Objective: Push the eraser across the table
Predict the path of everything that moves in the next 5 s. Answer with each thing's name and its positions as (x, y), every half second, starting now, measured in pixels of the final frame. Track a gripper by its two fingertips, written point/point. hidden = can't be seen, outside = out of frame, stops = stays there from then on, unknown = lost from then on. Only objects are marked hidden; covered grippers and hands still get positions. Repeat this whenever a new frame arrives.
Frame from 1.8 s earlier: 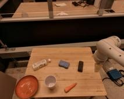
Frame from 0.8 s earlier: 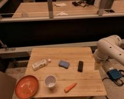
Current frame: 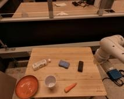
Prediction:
robot's right gripper: (94, 64)/(94, 63) (95, 64)/(95, 64) (96, 65)/(95, 64) (95, 65)/(95, 64) (95, 66)/(95, 65) (95, 67)/(94, 66) (94, 68)/(94, 67) (94, 69)/(93, 68) (93, 71)/(92, 70) (92, 72)/(91, 71) (90, 73)/(89, 72)

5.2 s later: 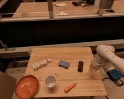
robot's right gripper: (89, 73)/(88, 72) (86, 73)/(86, 73) (85, 73)/(85, 72) (83, 72)/(83, 71) (82, 72)/(82, 71) (81, 72)/(81, 71) (79, 71)/(79, 70) (79, 70)/(78, 70) (79, 70)/(78, 69) (78, 70)/(78, 69) (78, 70)/(77, 69)

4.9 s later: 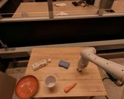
black rectangular eraser: (80, 66) (80, 66) (79, 65) (79, 65) (79, 65) (79, 64) (79, 64) (79, 64) stops
robot's right gripper: (78, 70)/(78, 69) (78, 70)/(77, 69) (77, 69)/(76, 69) (76, 69)/(76, 68) (76, 69)/(76, 68) (76, 68)/(76, 68) (76, 68)/(75, 67) (76, 67)/(75, 67) (76, 67)/(76, 66) stops

